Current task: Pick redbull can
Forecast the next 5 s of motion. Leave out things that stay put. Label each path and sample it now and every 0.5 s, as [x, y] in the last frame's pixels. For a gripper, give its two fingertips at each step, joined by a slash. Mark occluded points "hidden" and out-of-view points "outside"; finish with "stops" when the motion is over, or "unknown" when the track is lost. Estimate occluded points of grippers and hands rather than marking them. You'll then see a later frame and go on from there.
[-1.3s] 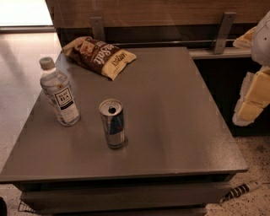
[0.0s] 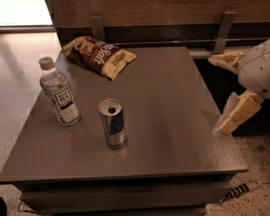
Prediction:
blue and silver Red Bull can: [113, 124] [113, 124] [113, 124] [113, 124] [113, 124] [113, 124] [113, 124] [113, 123] [113, 123] [112, 125] [111, 116]
robot gripper: [210, 59]/[216, 132] [179, 69]/[185, 138] [160, 73]/[168, 140] [147, 77]/[157, 142] [137, 85]/[145, 146] [126, 93]/[134, 149] [116, 103]/[121, 148] [108, 114]/[111, 142] [107, 120]/[109, 139] [106, 121]/[108, 139] [106, 113]/[107, 132]

